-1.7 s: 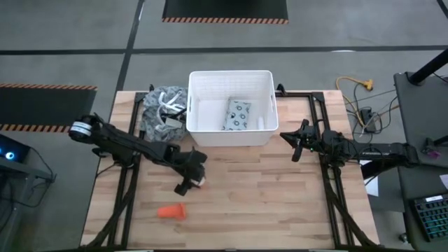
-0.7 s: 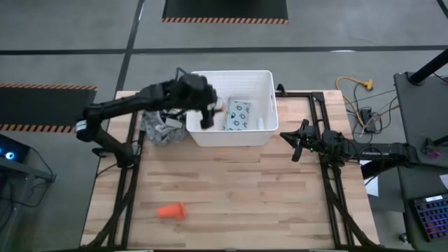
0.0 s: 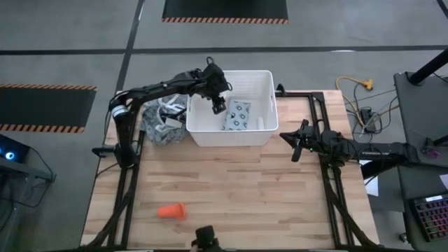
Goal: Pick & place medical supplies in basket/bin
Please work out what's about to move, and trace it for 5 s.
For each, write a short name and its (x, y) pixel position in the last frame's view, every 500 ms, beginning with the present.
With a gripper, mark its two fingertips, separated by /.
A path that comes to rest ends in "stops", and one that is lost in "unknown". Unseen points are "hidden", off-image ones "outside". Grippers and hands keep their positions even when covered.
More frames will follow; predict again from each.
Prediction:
robot's left gripper: (222, 92)/(225, 99) (217, 93)/(220, 100) (217, 92)/(220, 100) (221, 88)/(224, 99) (221, 92)/(221, 107) (206, 120)/(204, 136) (184, 156)/(183, 170) (170, 190)/(169, 202) (172, 202)/(172, 214) (178, 204)/(177, 217) (174, 210)/(174, 224)

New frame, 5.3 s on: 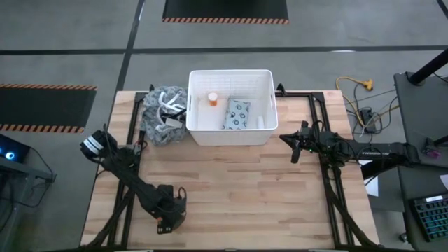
orange plastic container: (172, 211) hidden (178, 189) (210, 137) (226, 107) (230, 104) hidden hidden hidden hidden hidden
robot's left gripper: (172, 209)/(171, 224) (171, 211)/(171, 219) (177, 192)/(177, 197) (211, 142)/(211, 146) (227, 109)/(228, 113) (228, 98)/(231, 110) (226, 89)/(229, 99) (199, 97)/(200, 103) (185, 124)/(185, 129) (178, 140)/(178, 140) (179, 139)/(179, 139)

